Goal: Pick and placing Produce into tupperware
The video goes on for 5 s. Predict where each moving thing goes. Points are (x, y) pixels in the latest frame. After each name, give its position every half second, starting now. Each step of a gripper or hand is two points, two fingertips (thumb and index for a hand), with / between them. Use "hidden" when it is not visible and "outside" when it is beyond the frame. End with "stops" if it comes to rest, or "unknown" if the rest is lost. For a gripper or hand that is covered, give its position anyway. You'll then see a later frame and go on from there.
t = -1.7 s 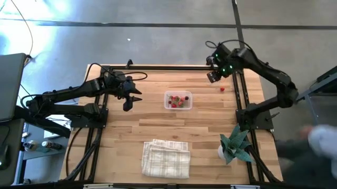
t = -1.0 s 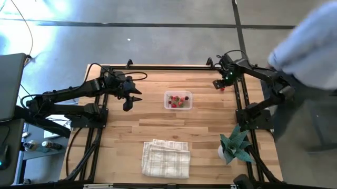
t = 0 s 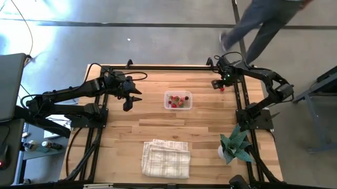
hand on the left: outside outside outside outside outside outside outside outside (225, 2)/(222, 4) (239, 14)/(235, 18) (257, 30)/(251, 36)
hand on the right: (303, 4)/(300, 9) outside outside outside outside (241, 4)/(244, 7) outside outside outside outside outside
robot's right gripper: (219, 88)/(225, 87) (219, 88)/(224, 87) (218, 89)/(224, 88) (218, 89)/(224, 88) (218, 90)/(224, 90) (216, 90)/(221, 91) (215, 88)/(220, 89) (216, 90)/(221, 91) stops

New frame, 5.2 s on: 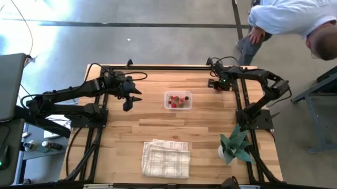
hand on the left: (264, 36)/(258, 43) (274, 43)/(265, 49) (275, 42)/(266, 48) (275, 40)/(266, 44) (282, 42)/(274, 46) (294, 63)/(285, 66) (295, 105)/(287, 109) (296, 138)/(291, 145) outside outside outside
hand on the right: outside (287, 40)/(284, 46) (289, 41)/(286, 47) (293, 41)/(291, 47) (308, 41)/(307, 44) (326, 41)/(324, 44) outside outside outside outside outside
robot's right gripper: (215, 90)/(219, 91) (215, 90)/(218, 91) (215, 90)/(218, 91) (212, 86)/(215, 86) (199, 76)/(202, 75) (187, 82)/(189, 81) (184, 105)/(186, 102) (184, 107)/(185, 105) stops

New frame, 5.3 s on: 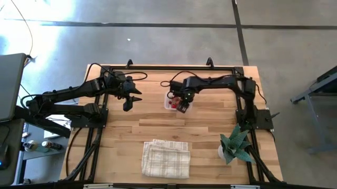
hand on the left: outside outside outside outside outside outside outside outside (299, 159)/(291, 163) (303, 126)/(297, 129) outside
robot's left gripper: (142, 94)/(142, 99) (142, 94)/(142, 99) (142, 94)/(142, 99) (142, 94)/(142, 99) (142, 94)/(142, 99) (142, 94)/(142, 99) (142, 92)/(143, 97) (143, 88)/(143, 94) (145, 89)/(146, 94) (149, 91)/(148, 96) (150, 85)/(149, 90)
robot's right gripper: (184, 106)/(186, 102) (188, 103)/(190, 99) (182, 98)/(182, 92) (179, 97)/(180, 91) (179, 97)/(180, 92) (180, 98)/(181, 92) (180, 98)/(182, 93) (179, 100)/(180, 96) (203, 83)/(203, 83) (211, 81)/(211, 81) (225, 82)/(225, 82)

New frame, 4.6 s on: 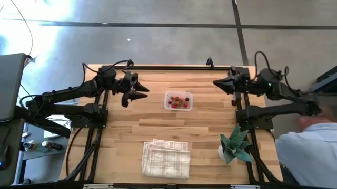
hand on the left: (304, 118)/(299, 120) outside (309, 123)/(302, 121) outside outside outside outside outside outside outside outside
robot's left gripper: (149, 91)/(148, 96) (151, 85)/(150, 90) (151, 86)/(151, 90) (152, 83)/(151, 86) (134, 70)/(134, 74) (129, 75)/(129, 79) (120, 79)/(119, 83) (119, 81)/(119, 84) (123, 81)/(123, 84) (124, 80)/(125, 82) (126, 82)/(128, 84)
robot's right gripper: (214, 82)/(214, 82) (224, 83)/(224, 83) (220, 85)/(220, 85) (219, 85)/(219, 85) (231, 85)/(231, 85) (230, 87)/(230, 87) (230, 87)/(230, 87) (225, 90)/(225, 90) (221, 92)/(221, 92) (220, 92)/(220, 92) (215, 94)/(215, 94)

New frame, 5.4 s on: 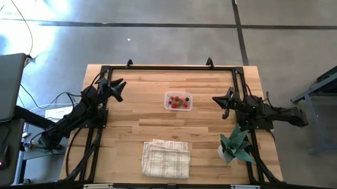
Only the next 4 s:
hand on the right: outside outside outside outside outside outside outside (0, 169)/(2, 161) (0, 161)/(6, 152)

